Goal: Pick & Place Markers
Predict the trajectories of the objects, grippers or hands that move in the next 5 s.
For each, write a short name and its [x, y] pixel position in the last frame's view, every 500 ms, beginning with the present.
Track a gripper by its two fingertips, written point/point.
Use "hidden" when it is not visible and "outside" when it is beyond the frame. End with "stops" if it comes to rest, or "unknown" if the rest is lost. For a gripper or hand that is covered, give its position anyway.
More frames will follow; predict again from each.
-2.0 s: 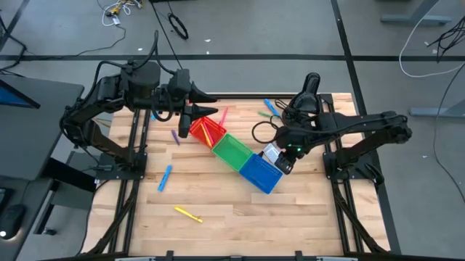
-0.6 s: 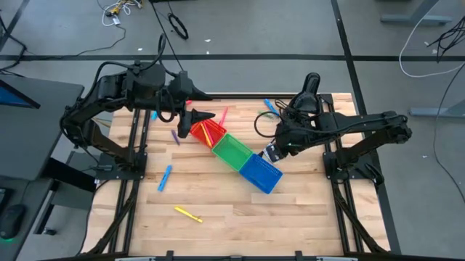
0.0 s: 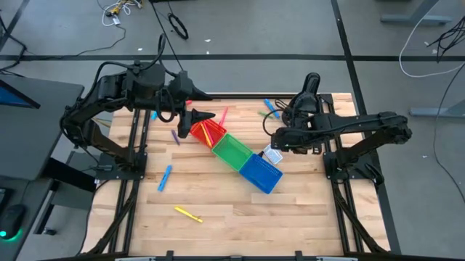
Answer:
pink marker: hidden [278, 145] [278, 145] [278, 145] [278, 145] [278, 145] hidden hidden hidden [273, 130] [270, 141]
robot's left gripper: [213, 99]/[215, 115] [213, 99]/[215, 116] [213, 99]/[215, 116] [213, 99]/[215, 116] [213, 100]/[215, 116] [212, 101]/[214, 117] [212, 100]/[214, 116] [214, 97]/[216, 113] [215, 97]/[219, 109] [215, 97]/[219, 108] [213, 93]/[219, 103]
robot's right gripper: [283, 148]/[291, 149] [280, 147]/[289, 151] [279, 140]/[287, 144] [279, 142]/[287, 146] [279, 142]/[287, 146] [282, 144]/[286, 145] [285, 147]/[286, 147] [288, 144]/[289, 144] [281, 140]/[282, 140] [277, 135]/[277, 134] [274, 144]/[274, 143]

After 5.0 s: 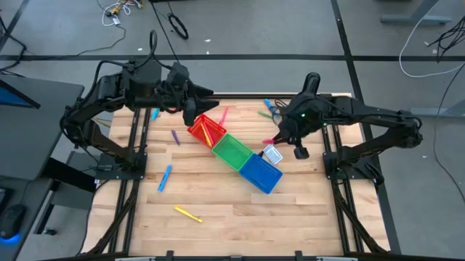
pink marker: [270, 141] [266, 152] [265, 160] [264, 168] [264, 176] [262, 179] [260, 178] hidden [258, 172] stops
robot's left gripper: [213, 93]/[219, 103] [213, 93]/[219, 103] [212, 95]/[218, 105] [216, 97]/[222, 107] [223, 102]/[228, 111] [223, 100]/[228, 110] [224, 105]/[227, 115] [224, 108]/[227, 119] [224, 108]/[227, 119] [216, 104]/[218, 116] [212, 103]/[216, 112]
robot's right gripper: [274, 144]/[274, 143] [268, 150]/[267, 150] [262, 150]/[261, 149] [262, 160]/[261, 160] [262, 172]/[262, 172] [262, 175]/[261, 175] [260, 174]/[257, 175] [260, 176]/[254, 177] [260, 175]/[253, 175] [260, 167]/[253, 162] [246, 161]/[245, 151]

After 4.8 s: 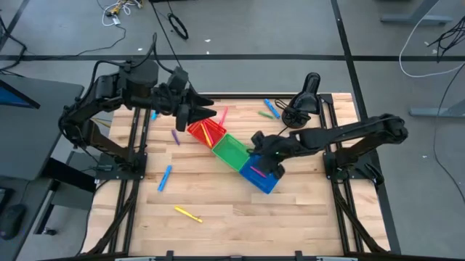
robot's left gripper: [214, 104]/[216, 114] [202, 102]/[210, 107] [174, 106]/[188, 105] [173, 100]/[186, 99] [162, 114]/[176, 113] [155, 117]/[168, 115] [160, 122]/[172, 119] [165, 128]/[176, 124] [167, 132]/[177, 127] [166, 136]/[176, 131] [169, 135]/[176, 132]
robot's right gripper: [254, 164]/[250, 156] [237, 154]/[238, 146] [236, 156]/[236, 149] [236, 157]/[236, 150] [236, 157]/[236, 150] [236, 158]/[236, 151] [236, 159]/[236, 152] [237, 161]/[236, 154] stops

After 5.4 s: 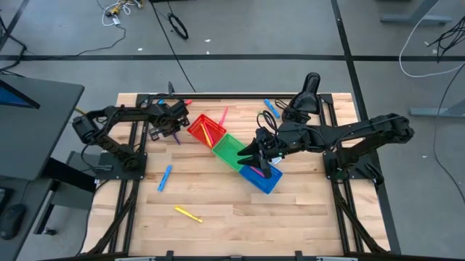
purple marker: [175, 137] [176, 138] [177, 131] [184, 119] [193, 112] [200, 114] [207, 113] [224, 117] [237, 122] [242, 125] [242, 126]
robot's left gripper: [173, 135]/[175, 134] [173, 133]/[174, 133] [172, 126]/[173, 125] [185, 106]/[187, 106] [196, 100]/[197, 100] [204, 98]/[205, 99] [207, 97]/[208, 99] [225, 105]/[225, 107] [239, 111]/[239, 112] [244, 115]/[244, 117] [244, 115]/[244, 118]
robot's right gripper: [238, 162]/[238, 155] [238, 162]/[238, 155] [237, 161]/[236, 154] [236, 160]/[235, 152] [236, 158]/[234, 152] [236, 152]/[233, 143] [237, 152]/[233, 142] [241, 140]/[239, 127] [243, 140]/[240, 126] [240, 141]/[237, 129] [239, 136]/[238, 135]

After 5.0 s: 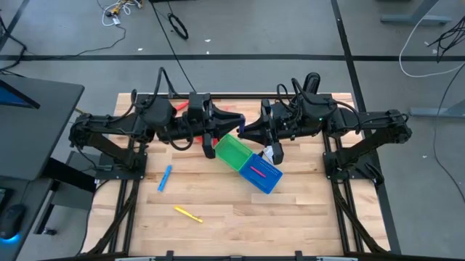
purple marker: [242, 126] [254, 126] [252, 132] [248, 142] [239, 148] [232, 153] hidden hidden [241, 133] [243, 133] [245, 133]
robot's left gripper: [244, 115]/[244, 118] [245, 129]/[245, 134] [244, 136]/[245, 138] [238, 146]/[241, 145] [228, 152]/[236, 148] [231, 154]/[239, 150] [234, 159]/[237, 158] [236, 154]/[237, 154] [241, 142]/[241, 143] [246, 136]/[246, 138] [246, 135]/[246, 138]
robot's right gripper: [239, 136]/[238, 135] [250, 134]/[250, 133] [251, 134]/[251, 133] [246, 141]/[246, 140] [241, 140]/[241, 139] [232, 144]/[232, 143] [232, 145]/[232, 144] [239, 136]/[240, 129] [245, 142]/[249, 133] [239, 136]/[243, 126] [240, 128]/[241, 127]

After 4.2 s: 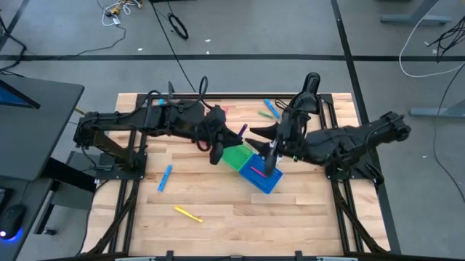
purple marker: [241, 133] [244, 133] [246, 133] [253, 134] [262, 136] hidden hidden hidden [257, 172] [259, 177] [259, 179]
robot's left gripper: [242, 140]/[243, 142] [246, 135]/[246, 138] [246, 135]/[247, 138] [238, 135]/[240, 146] [226, 147]/[227, 160] [224, 148]/[225, 161] stops
robot's right gripper: [245, 138]/[250, 129] [239, 132]/[242, 123] [240, 129]/[241, 127] [252, 127]/[252, 126] [259, 131]/[260, 130] [264, 150]/[264, 150] [258, 158]/[259, 158] [253, 162]/[254, 162] [254, 168]/[255, 167] [255, 174]/[256, 174] [254, 175]/[256, 173]

